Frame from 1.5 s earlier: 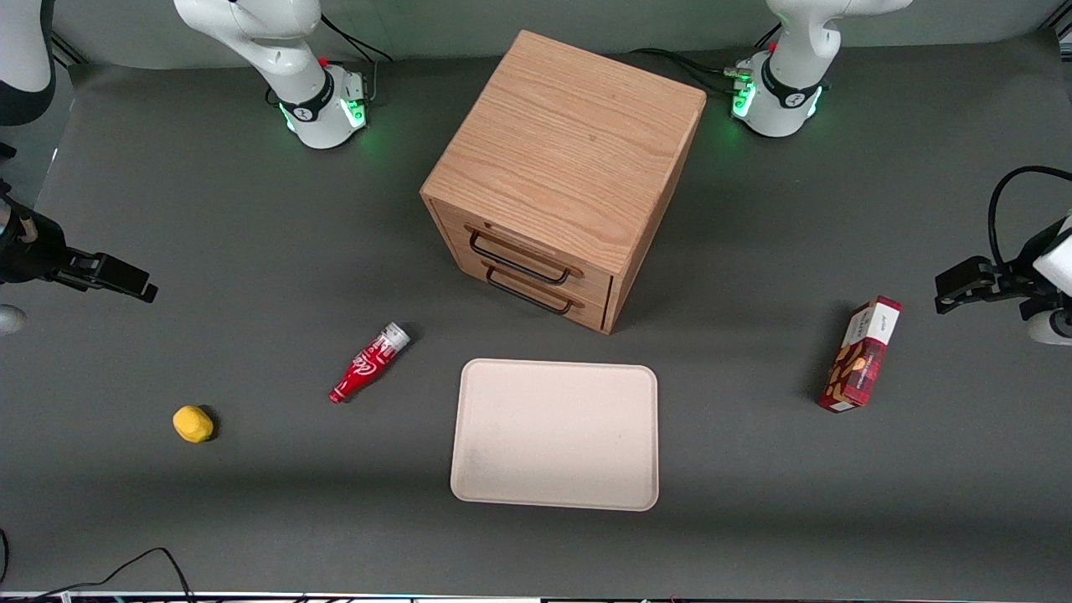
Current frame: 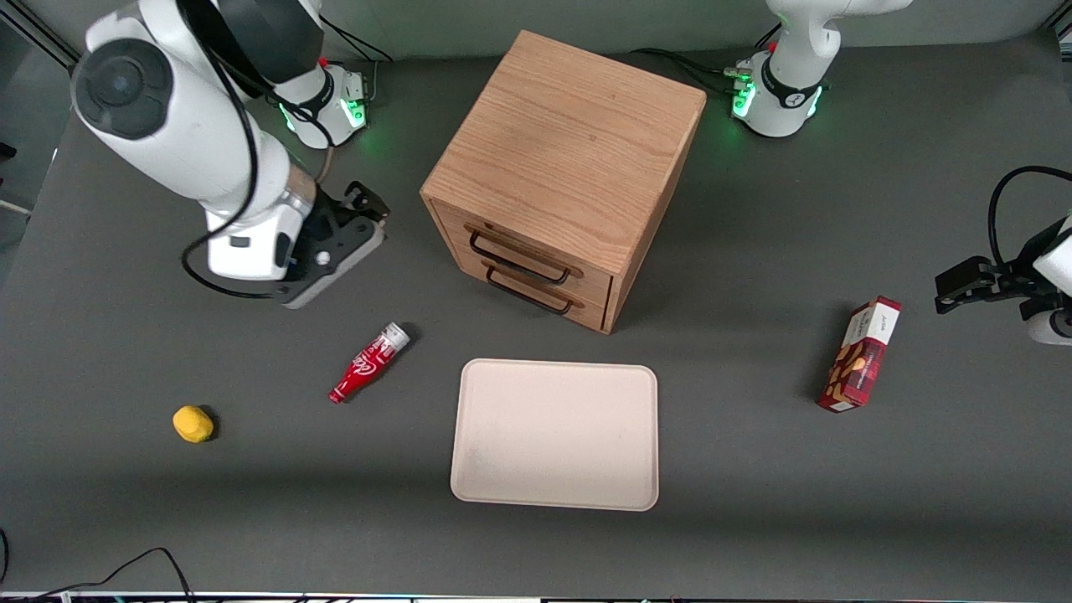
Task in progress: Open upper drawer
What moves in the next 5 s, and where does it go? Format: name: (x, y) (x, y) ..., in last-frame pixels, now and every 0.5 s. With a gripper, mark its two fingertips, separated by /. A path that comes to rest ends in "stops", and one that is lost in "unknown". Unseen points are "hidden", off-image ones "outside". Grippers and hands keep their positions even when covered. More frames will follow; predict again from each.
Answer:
wooden upper drawer with black handle: (553, 191) (553, 191) (553, 191) (553, 191) (553, 191) (549, 198) (536, 225) (519, 257) (504, 288) (494, 307) (490, 314)
gripper: (330, 279)/(381, 237) (433, 303)/(467, 252) (486, 306)/(513, 254) (504, 305)/(528, 255) (502, 314)/(524, 264) (499, 322)/(520, 272) (478, 358)/(500, 308) (451, 397)/(475, 345) (430, 430)/(457, 378) (411, 452)/(442, 400) (396, 454)/(434, 403)

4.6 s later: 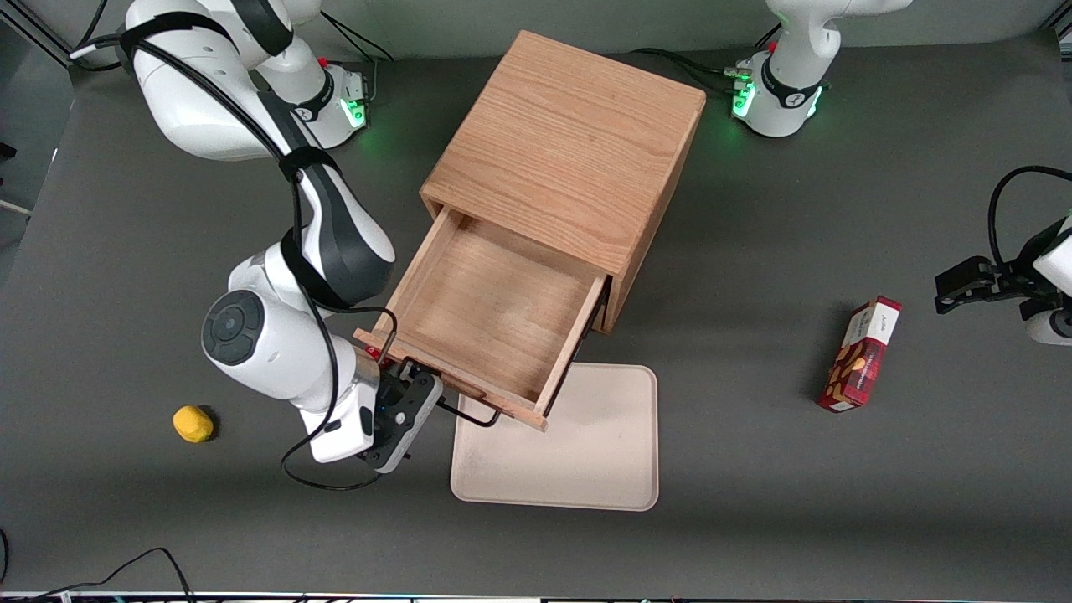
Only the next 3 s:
gripper: (407, 454)/(439, 402) (392, 449)/(431, 398) (317, 387)/(373, 351) (206, 291)/(273, 286) (113, 265)/(178, 272) (113, 265)/(174, 272) (113, 256)/(175, 263)

